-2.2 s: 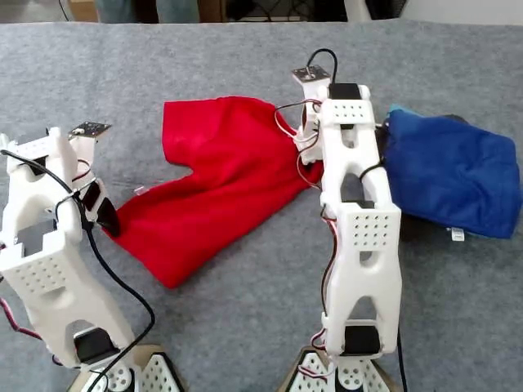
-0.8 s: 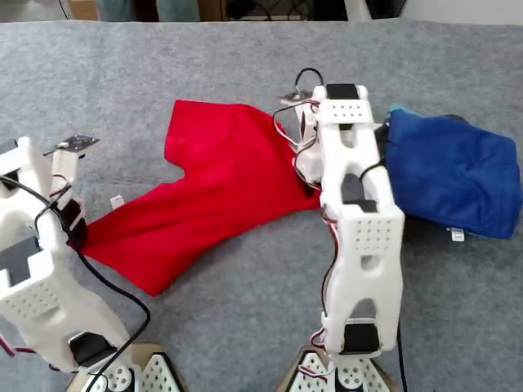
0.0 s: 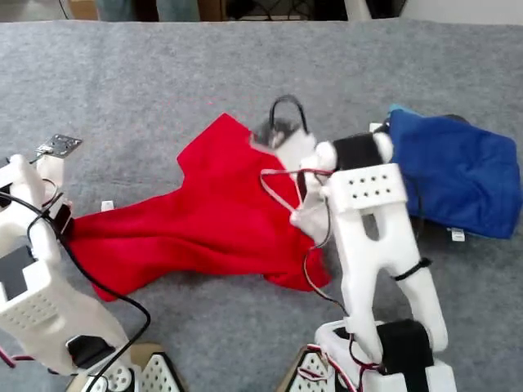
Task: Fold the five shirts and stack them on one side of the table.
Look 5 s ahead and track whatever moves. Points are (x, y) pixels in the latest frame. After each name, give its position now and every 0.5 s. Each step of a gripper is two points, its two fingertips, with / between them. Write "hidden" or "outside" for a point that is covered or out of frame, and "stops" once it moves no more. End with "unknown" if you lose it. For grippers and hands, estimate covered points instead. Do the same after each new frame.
red T-shirt: (212, 214) (212, 214) (212, 214) (212, 218) (213, 220) (214, 220) (213, 220) (212, 220) (212, 220) (212, 207) (200, 122)
left gripper: (67, 238)/(62, 241) (72, 236)/(67, 238) (73, 235)/(68, 238) (74, 234)/(69, 237) (75, 234)/(70, 237) (75, 234)/(70, 237) (75, 234)/(70, 237) (75, 234)/(70, 237) (75, 234)/(70, 237) (87, 201)/(81, 204) (22, 114)/(14, 116)
right gripper: (315, 243)/(332, 235) (271, 142)/(289, 132) (247, 166)/(265, 157) (260, 175)/(270, 170) (269, 167)/(282, 161) (265, 157)/(282, 148) (255, 152)/(273, 144) (257, 158)/(266, 153) (259, 156)/(266, 152) (253, 114)/(260, 111) (286, 2)/(297, 0)

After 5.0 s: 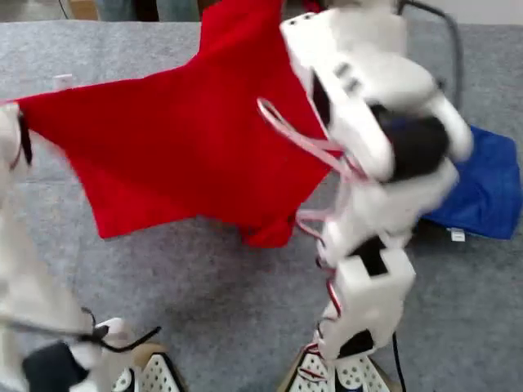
red T-shirt: (200, 122) (203, 143) (254, 187) (265, 191) (234, 173) (216, 155) (197, 136) (185, 178) (182, 192) (185, 188) (188, 184)
left gripper: (22, 114)/(14, 116) outside (0, 282)/(0, 290) (1, 271)/(0, 278) outside outside outside (5, 184)/(0, 188) (17, 176)/(12, 179) (37, 162)/(31, 165) (57, 149)/(50, 151)
right gripper: (286, 2)/(297, 0) (370, 0)/(400, 0) (437, 28)/(470, 27) (449, 24)/(481, 22) (418, 6)/(452, 6) (403, 3)/(443, 3) (388, 0)/(433, 0) (319, 0)/(340, 0) (288, 19)/(298, 18) (282, 51)/(291, 49) (276, 82)/(284, 80)

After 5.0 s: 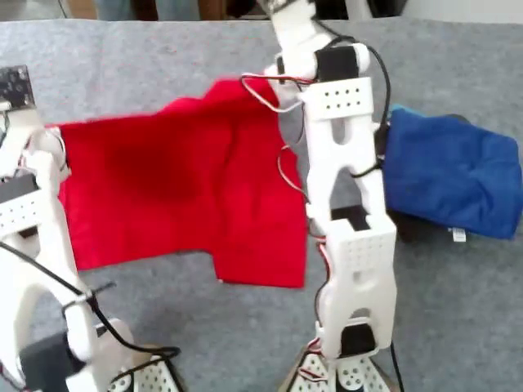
red T-shirt: (188, 184) (198, 197) (190, 205) (189, 208) stops
left gripper: (57, 149)/(50, 151) (86, 212)/(79, 214) (92, 242)/(85, 243) (88, 249)/(82, 250) (82, 253)/(74, 254) (72, 253)/(59, 255) (62, 256)/(48, 258) (59, 270)/(48, 273) (54, 285)/(45, 289) stops
right gripper: (276, 82)/(284, 80) (289, 160)/(297, 158) (297, 226)/(305, 223) (297, 250)/(305, 246) (295, 261)/(305, 256) (291, 253)/(306, 246) (279, 245)/(298, 235) (241, 241)/(258, 230) (235, 261)/(250, 250) (242, 271)/(253, 263) (243, 267)/(251, 261)

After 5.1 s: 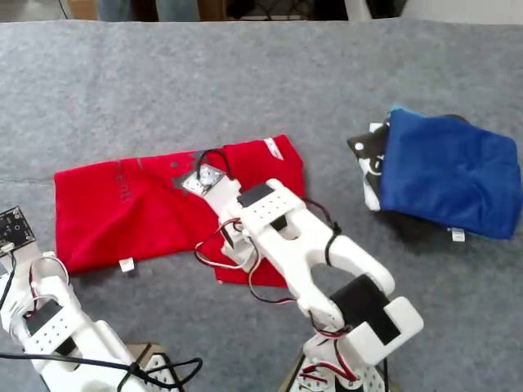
left gripper: (54, 285)/(45, 289) (54, 285)/(45, 289) (54, 285)/(45, 289) (54, 285)/(45, 289) (62, 256)/(51, 261) (71, 228)/(57, 233) (80, 206)/(64, 212) (80, 185)/(63, 193) (71, 186)/(58, 194) (58, 185)/(45, 194) (75, 163)/(56, 174)
right gripper: (244, 266)/(251, 261) (250, 292)/(257, 286) (238, 267)/(251, 256) (235, 261)/(250, 250) (250, 225)/(266, 214) (265, 188)/(282, 178) (267, 162)/(284, 154) (262, 155)/(278, 148) (266, 158)/(274, 154) (274, 150)/(282, 147) (264, 138)/(277, 132)

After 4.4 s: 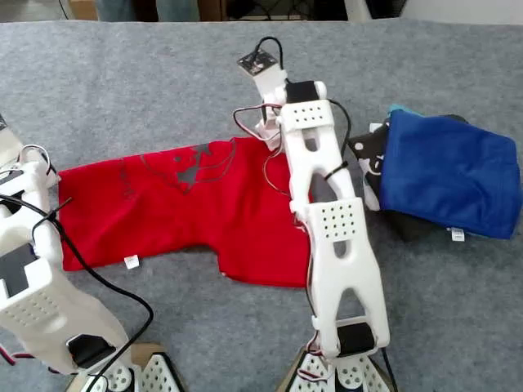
red T-shirt: (192, 207) (192, 207) (193, 205) (193, 205) (193, 205) (193, 205) (190, 206) (182, 209) (175, 212) stops
left gripper: (55, 189)/(43, 198) (72, 168)/(54, 178) (68, 173)/(51, 184) (57, 168)/(37, 178) (77, 209)/(54, 215) (70, 234)/(47, 242) (59, 224)/(38, 233) (58, 235)/(45, 241) (57, 246)/(51, 249) (57, 227)/(51, 230) (51, 212)/(44, 216)
right gripper: (275, 153)/(283, 149) (266, 140)/(278, 135) (274, 152)/(284, 147) (280, 133)/(294, 128) (287, 129)/(304, 124) (285, 150)/(303, 145) (283, 153)/(300, 148) (279, 160)/(293, 155) (275, 167)/(286, 163) (269, 174)/(276, 171) (274, 159)/(281, 156)

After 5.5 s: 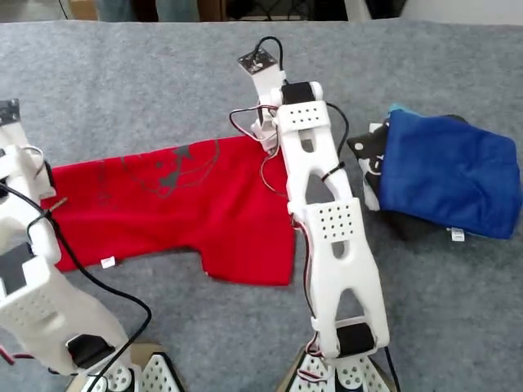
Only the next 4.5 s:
left gripper: (51, 210)/(44, 213) (48, 190)/(40, 194) (54, 193)/(45, 197) stops
right gripper: (272, 156)/(279, 153) (272, 140)/(282, 136) (257, 142)/(270, 136) (249, 152)/(263, 143) (251, 174)/(264, 162) (253, 196)/(264, 181) (256, 239)/(264, 222) (257, 283)/(262, 266) (254, 277)/(258, 265) (253, 272)/(257, 263)

